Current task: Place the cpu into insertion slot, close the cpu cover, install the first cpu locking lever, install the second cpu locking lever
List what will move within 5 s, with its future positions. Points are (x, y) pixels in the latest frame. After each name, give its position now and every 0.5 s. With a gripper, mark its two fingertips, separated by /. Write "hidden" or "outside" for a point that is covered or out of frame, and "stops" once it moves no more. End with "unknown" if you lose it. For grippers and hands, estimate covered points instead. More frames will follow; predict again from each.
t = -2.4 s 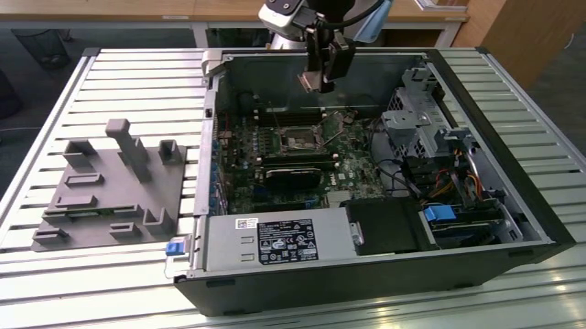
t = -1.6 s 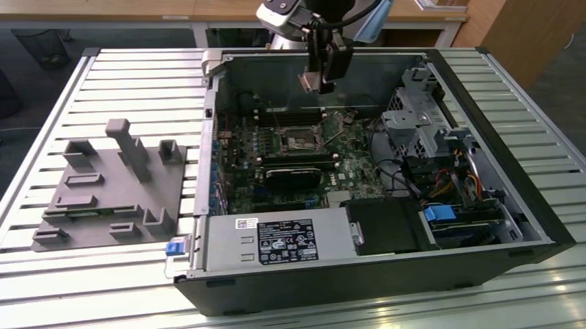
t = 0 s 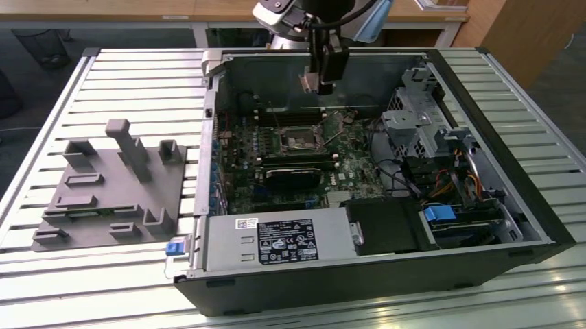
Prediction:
square silver CPU: (315, 82) (315, 85) (314, 87) (314, 90) (313, 92) (313, 94) (312, 96) stops
gripper: (328, 116)/(320, 96) (327, 117)/(320, 97) (326, 119)/(320, 99) (325, 122)/(320, 103) (324, 126)/(319, 106) (324, 128)/(318, 108) (323, 129)/(318, 110) stops

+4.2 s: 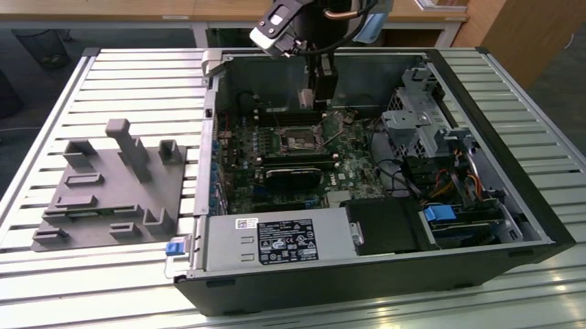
square silver CPU: (312, 98) (312, 99) (311, 100) (311, 103) (311, 106) (311, 108) (310, 110) (309, 111) stops
gripper: (324, 131)/(318, 111) (324, 131)/(318, 112) (323, 133)/(318, 113) (323, 135)/(317, 116) (322, 138)/(316, 119) (321, 140)/(316, 121) (321, 141)/(316, 122) (321, 143)/(316, 124) stops

